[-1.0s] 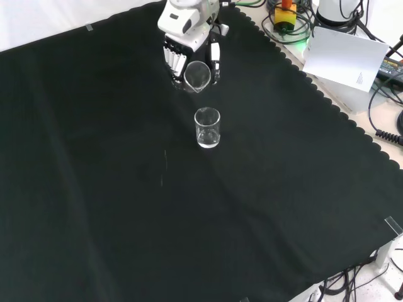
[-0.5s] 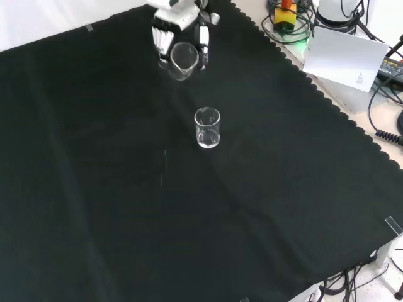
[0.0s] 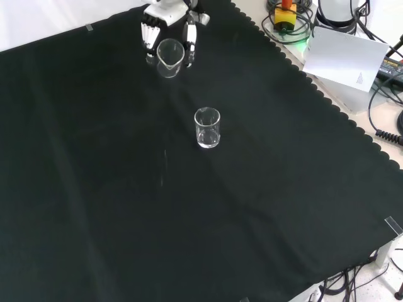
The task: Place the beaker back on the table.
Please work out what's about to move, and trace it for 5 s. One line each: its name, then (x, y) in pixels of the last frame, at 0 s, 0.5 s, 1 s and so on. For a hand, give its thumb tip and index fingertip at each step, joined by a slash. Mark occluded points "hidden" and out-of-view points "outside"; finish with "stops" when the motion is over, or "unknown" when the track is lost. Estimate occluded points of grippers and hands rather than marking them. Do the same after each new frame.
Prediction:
clear glass beaker: (170, 59) (164, 81) (154, 98) (148, 105) (145, 111) (147, 115) (148, 117) (150, 118) (150, 121) stops
white five-fingered robot hand: (188, 66)/(150, 62) (181, 87)/(145, 86) (171, 103)/(136, 103) (165, 109)/(130, 109) (162, 115)/(128, 115) (164, 119)/(129, 120) (166, 120)/(131, 122) (168, 120)/(133, 122) (168, 121)/(132, 125) (165, 114)/(123, 119) (170, 92)/(124, 92)

